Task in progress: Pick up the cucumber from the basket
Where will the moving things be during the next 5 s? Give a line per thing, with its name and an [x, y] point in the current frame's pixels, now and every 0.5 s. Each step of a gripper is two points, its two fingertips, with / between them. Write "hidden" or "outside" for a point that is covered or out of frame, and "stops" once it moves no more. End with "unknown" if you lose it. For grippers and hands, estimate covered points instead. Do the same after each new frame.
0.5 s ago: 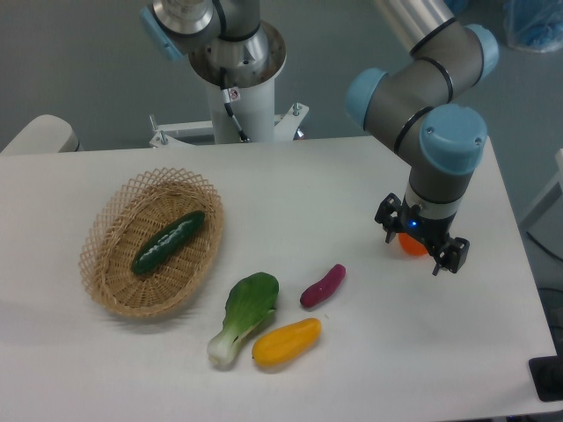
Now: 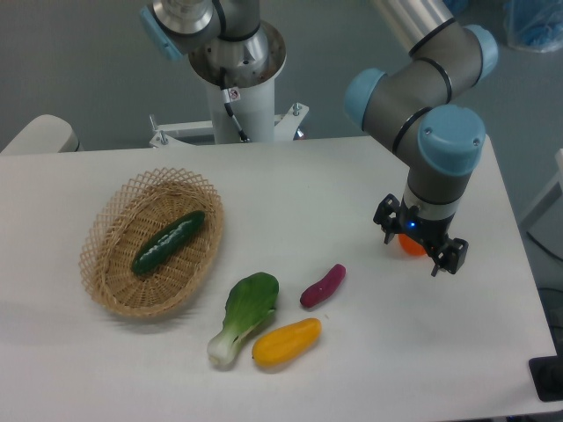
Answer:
dark green cucumber: [168, 242] [168, 242] [168, 242] [168, 242] [168, 242] [168, 242] [168, 242] [166, 244] [164, 247] [186, 261] [226, 277]
gripper: [436, 271]/[392, 241] [409, 271]/[368, 239] [326, 252]/[286, 225] [262, 232]/[229, 202] [207, 223]/[172, 197] [197, 234]/[157, 214] [186, 246]/[147, 227] [179, 247]/[154, 235] [165, 247]/[164, 246] [176, 253]/[174, 252] [224, 272]/[222, 271]

